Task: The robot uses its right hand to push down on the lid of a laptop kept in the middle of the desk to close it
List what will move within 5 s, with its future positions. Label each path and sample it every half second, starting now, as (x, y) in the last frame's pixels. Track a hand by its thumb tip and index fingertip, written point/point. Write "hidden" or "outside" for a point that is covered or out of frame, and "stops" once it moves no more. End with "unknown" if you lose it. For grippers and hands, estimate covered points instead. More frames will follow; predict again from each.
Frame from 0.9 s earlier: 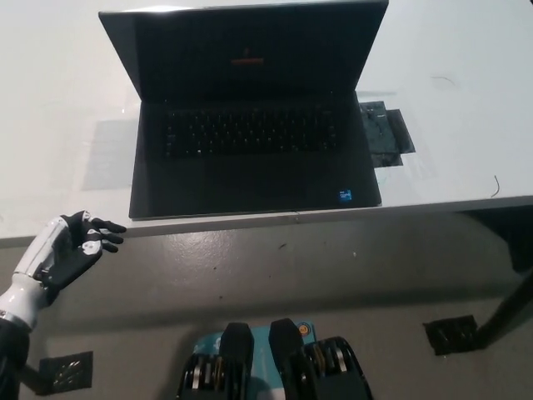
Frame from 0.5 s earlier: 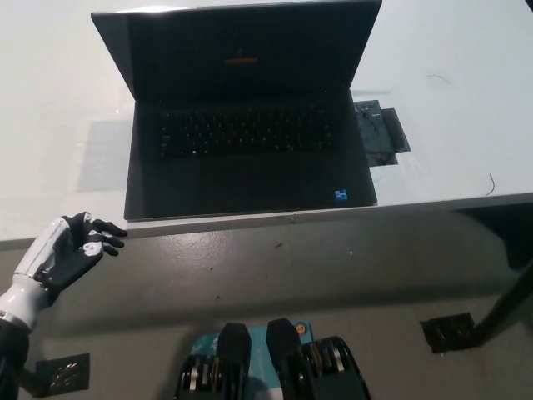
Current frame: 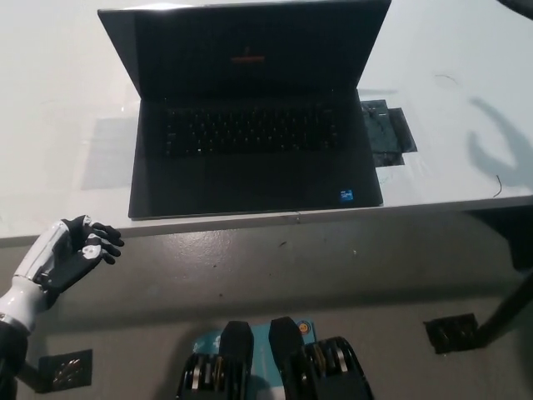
grey laptop: (250, 109) (250, 109) (250, 109) (250, 109) (250, 128) (251, 148) (252, 152) stops
left robot hand: (94, 236)/(121, 235) (97, 235)/(128, 230) (100, 237)/(130, 232) (100, 232)/(131, 231) (95, 219)/(125, 219) (90, 209)/(121, 210) (90, 205)/(121, 206) (88, 207)/(119, 207) (87, 213)/(117, 215) stops
right robot hand: outside outside outside outside (329, 34)/(322, 0) (334, 113)/(330, 73) (343, 170)/(342, 134) (346, 183)/(350, 146) (395, 155)/(391, 97) (502, 171)/(501, 113) outside

